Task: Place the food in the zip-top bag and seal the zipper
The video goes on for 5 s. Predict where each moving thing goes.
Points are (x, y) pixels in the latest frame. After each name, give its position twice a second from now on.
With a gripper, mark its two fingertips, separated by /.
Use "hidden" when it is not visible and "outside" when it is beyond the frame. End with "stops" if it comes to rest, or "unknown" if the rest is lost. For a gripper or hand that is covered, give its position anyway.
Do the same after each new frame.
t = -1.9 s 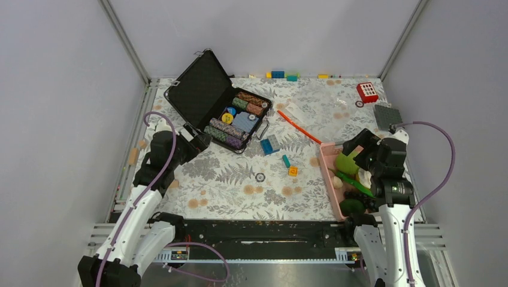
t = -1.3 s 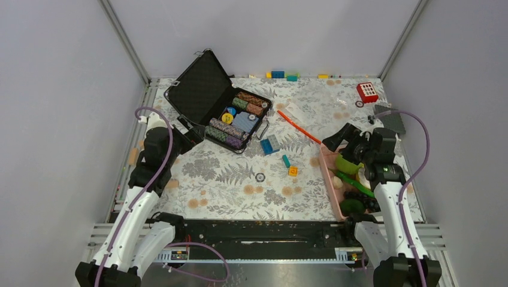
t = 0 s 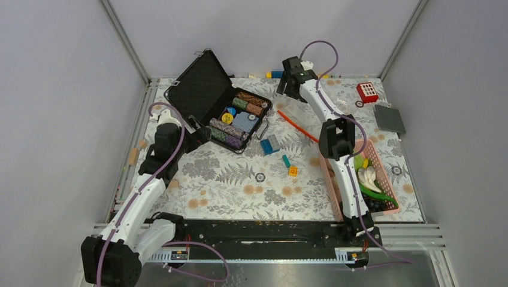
clear zip-top bag with orange zipper: (315, 110) (315, 110) (316, 112) (314, 113) (310, 111) (289, 113) (274, 122) (274, 126) (273, 122) (273, 119) (275, 118)
robot's left gripper: (191, 140)/(209, 129) (191, 140)/(210, 130) (193, 140)/(211, 131) (194, 141)/(212, 132) (199, 138)/(216, 131) (230, 140)/(245, 146) (238, 143)/(254, 159) (243, 147)/(259, 161) (243, 147)/(257, 158) (248, 145)/(259, 154) (261, 149)/(262, 150)
robot's right gripper: (283, 94)/(302, 100) (282, 106)/(300, 111) (284, 115)/(299, 119) (291, 129)/(299, 130) (294, 130)/(294, 130) (282, 117)/(282, 117) (275, 122)/(275, 122) (271, 126)/(271, 126) (270, 128)/(270, 128) stops

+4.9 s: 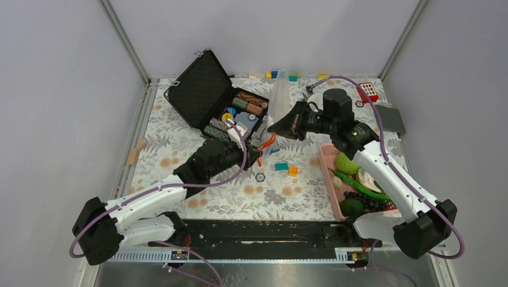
clear zip-top bag with orange zipper: (275, 117) (264, 127) (201, 137) (221, 150) (242, 155) (246, 158) (247, 162) (245, 157) (245, 157) (250, 156) (252, 153)
robot's left gripper: (260, 149)/(263, 151) (244, 144)/(244, 144) (196, 143)/(197, 143) (250, 154)/(251, 154) (268, 161)/(268, 161) (268, 164)/(269, 164) (263, 164)/(263, 164) (228, 156)/(228, 156) (229, 154)/(230, 154) (254, 155)/(254, 155) (261, 151)/(261, 151)
robot's right gripper: (268, 130)/(268, 130) (272, 121)/(285, 129) (302, 129)/(320, 131) (279, 158)/(294, 155) (277, 154)/(293, 156) (271, 149)/(287, 153) (264, 153)/(274, 155) (271, 159)/(280, 161) (269, 160)/(282, 160) (280, 154)/(300, 152) (342, 155)/(363, 168)

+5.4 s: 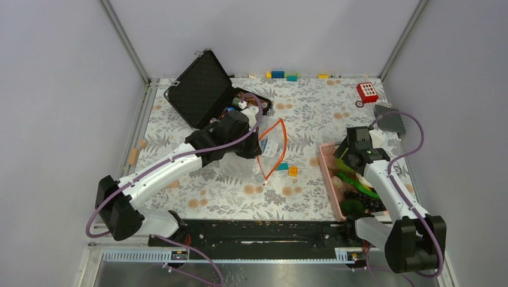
clear zip-top bag with orange zipper: (254, 151) (254, 151) (254, 151) (254, 151) (254, 151) (255, 151) (255, 157) (255, 164) (255, 173) (252, 177) (251, 178)
light green cabbage: (348, 163) (348, 163) (348, 163) (348, 163) (350, 161) (348, 159) (317, 157) (285, 160) (271, 169) (255, 175) (233, 186)
robot's left gripper: (261, 152)/(261, 152) (261, 152)/(261, 152) (261, 152)/(261, 152) (261, 152)/(262, 152) (262, 152)/(263, 152) (263, 153)/(264, 153) (264, 158)/(264, 158) (266, 163)/(266, 163) (259, 175)/(259, 175) (256, 171)/(257, 171) (255, 168)/(256, 168)
robot's right gripper: (342, 156)/(360, 168) (344, 155)/(361, 168) (343, 152)/(361, 163) (344, 155)/(358, 163) (353, 160)/(353, 160) (355, 161)/(355, 161) (324, 156)/(324, 156) (291, 162)/(291, 162) (278, 162)/(278, 162) (264, 167)/(277, 163) (293, 153)/(313, 153)

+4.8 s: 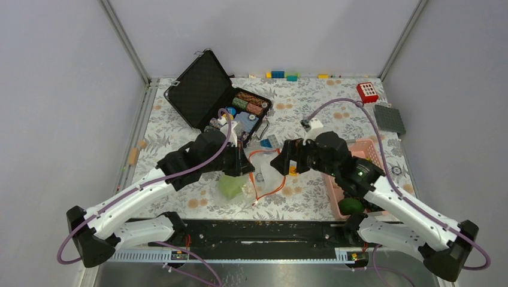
white oyster mushroom: hidden hidden (368, 179) (368, 179) (370, 180) (368, 175) (361, 164) (350, 157) (321, 160) (287, 168) (272, 167)
robot's left gripper: (254, 168)/(254, 168) (258, 168)/(258, 168) (264, 173)/(264, 173) (262, 172)/(262, 172) stops
robot's right gripper: (271, 162)/(290, 157) (339, 151)/(361, 164) (351, 166)/(374, 176) (353, 173)/(374, 182) (363, 181)/(370, 184) (362, 178)/(362, 178) (352, 168)/(352, 168) (350, 159)/(350, 159) (328, 154)/(328, 154) (288, 164)/(288, 164) (270, 168)/(270, 168)

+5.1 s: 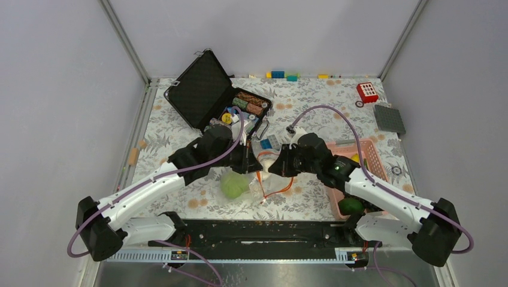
white oyster mushroom: (268, 166) (260, 183) (260, 186) stops
yellow banana: (360, 174) (360, 174) hidden (360, 174) (358, 175) (356, 175) (354, 174) (356, 172) (357, 161) (348, 147) (316, 145)
robot's right gripper: (270, 169)/(270, 169) (263, 169)/(281, 166) (324, 152)/(347, 160) (343, 156)/(365, 167) (341, 161)/(359, 170) (341, 165)/(356, 173) (347, 168)/(354, 172) (351, 162)/(359, 166) (359, 151)/(367, 155) (342, 137)/(349, 140) (316, 140)/(320, 139)

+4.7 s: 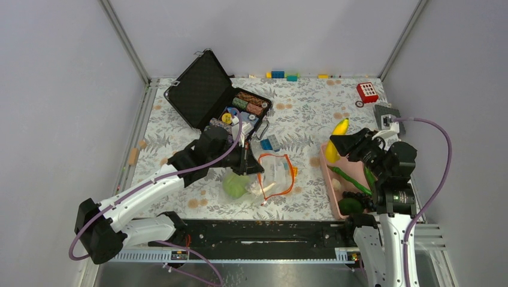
yellow banana: (336, 140) (299, 150) (274, 161) (267, 166) (268, 176) (271, 178) (273, 179) stops
robot's right gripper: (332, 136)/(337, 137) (290, 152)/(293, 150) (270, 163)/(273, 159) (262, 170)/(264, 165) (260, 171)/(264, 160) (262, 171)/(271, 156) (292, 154)/(312, 151) (336, 162)/(355, 177) (335, 175)/(347, 195) (344, 169)/(352, 190) (346, 170)/(352, 188)

